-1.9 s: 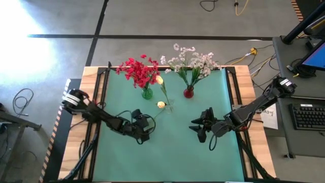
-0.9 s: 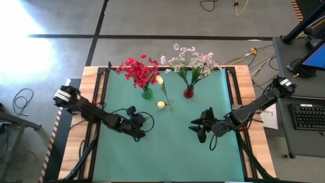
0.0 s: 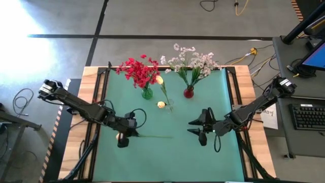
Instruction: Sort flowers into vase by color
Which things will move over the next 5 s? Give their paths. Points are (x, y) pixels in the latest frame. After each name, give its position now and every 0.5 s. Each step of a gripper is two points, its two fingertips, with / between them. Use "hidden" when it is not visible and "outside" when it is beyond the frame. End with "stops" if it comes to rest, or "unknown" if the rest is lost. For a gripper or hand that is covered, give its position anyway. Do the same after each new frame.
pale yellow tulip: (143, 136) (154, 142) (161, 141) (167, 140) (167, 140) (168, 138) (169, 136) (174, 135) (179, 133) (182, 132) (182, 133)
robot's left gripper: (138, 135)/(138, 135) (148, 140)/(148, 140) (158, 139)/(158, 139) (161, 137)/(160, 137) (160, 137)/(160, 137) (160, 135)/(159, 137) (153, 129)/(151, 135) (149, 123)/(149, 129) (161, 126)/(161, 132) (178, 130)/(178, 137) (184, 129)/(185, 137)
robot's right gripper: (188, 129)/(189, 124) (186, 130)/(186, 124) (177, 139)/(177, 130) (168, 145)/(169, 136) (166, 142)/(167, 137) (168, 139)/(168, 139) (170, 138)/(170, 138) (172, 136)/(172, 136) (176, 132)/(176, 132) stops

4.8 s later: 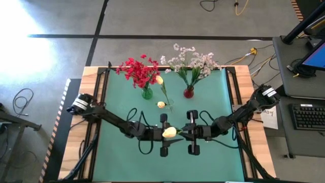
pale yellow tulip: (182, 133) (182, 133) (181, 132) (181, 131) (181, 130) (181, 127) (183, 120) (179, 98) (176, 93) (174, 94) (174, 97)
robot's left gripper: (183, 131)/(183, 139) (185, 129)/(185, 132) (185, 130)/(185, 130) (180, 128)/(180, 128) (175, 124)/(175, 124) (175, 124)/(175, 124) (174, 125)/(174, 127) (157, 122)/(157, 129) (147, 121)/(146, 128) stops
robot's right gripper: (176, 132)/(176, 132) (176, 132)/(176, 132) (176, 131)/(176, 131) (175, 130)/(175, 124) (176, 130)/(176, 123) (176, 127)/(176, 125) (177, 124)/(177, 124) (178, 96)/(178, 96) (176, 93)/(176, 93) (174, 93)/(174, 93) (174, 94)/(175, 92)

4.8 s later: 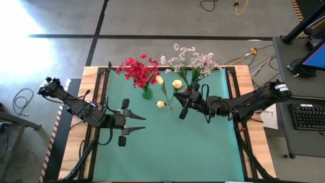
pale yellow tulip: (174, 94) (174, 101) stops
robot's left gripper: (146, 120)/(145, 127) (146, 120)/(145, 127) (144, 118)/(144, 125) (137, 115)/(137, 122) (127, 116)/(126, 122) (126, 107)/(126, 112) (121, 107)/(120, 113) (128, 107)/(128, 112) (128, 105)/(129, 109) (129, 106)/(130, 110) (130, 107)/(131, 111)
robot's right gripper: (174, 93)/(174, 93) (173, 96)/(176, 91) (177, 97)/(181, 89) (189, 99)/(193, 88) (205, 106)/(205, 95) (204, 104)/(205, 93) (210, 102)/(210, 92) (207, 108)/(207, 99) stops

